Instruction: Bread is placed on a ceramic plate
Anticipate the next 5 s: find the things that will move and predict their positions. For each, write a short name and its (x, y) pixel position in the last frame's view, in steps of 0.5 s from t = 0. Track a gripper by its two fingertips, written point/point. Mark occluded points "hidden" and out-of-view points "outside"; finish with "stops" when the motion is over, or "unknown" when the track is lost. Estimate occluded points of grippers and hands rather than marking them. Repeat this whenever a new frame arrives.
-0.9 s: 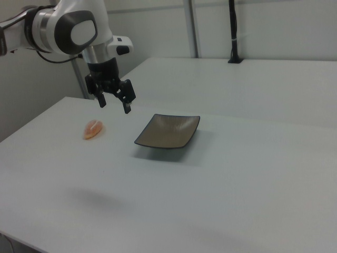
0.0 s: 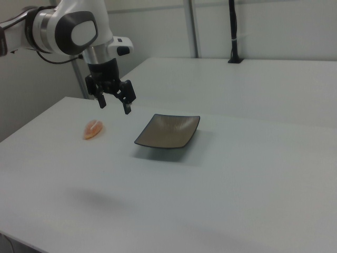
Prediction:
orange bread roll: (93, 130) (93, 130) (93, 130) (93, 130) (93, 130) (93, 130) (93, 130) (93, 130) (93, 127) (92, 123) (92, 119)
gripper: (128, 113)/(106, 107) (133, 113)/(107, 110) (133, 112)/(107, 110) (119, 94)/(95, 93) (104, 88)/(84, 86) (99, 96)/(81, 93) (100, 108)/(83, 105) (97, 120)/(80, 119) (99, 127)/(83, 126) (98, 130)/(90, 130) (98, 125)/(92, 125)

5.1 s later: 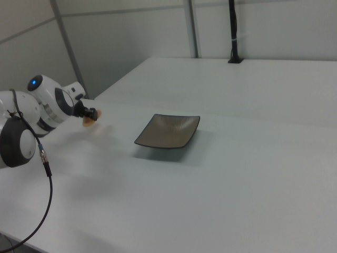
orange bread roll: (92, 118) (104, 105) (117, 93) (138, 99) (163, 116) (166, 123) (168, 130) (169, 133) stops
gripper: (97, 119)/(91, 119) (99, 93)/(93, 92) (114, 91)/(107, 90) (150, 98)/(142, 98) (169, 118)/(161, 117) (174, 129)/(166, 129) (175, 132)/(163, 131) (178, 126)/(159, 126) (163, 108)/(144, 106) (126, 97)/(108, 91) (107, 107)/(89, 99)

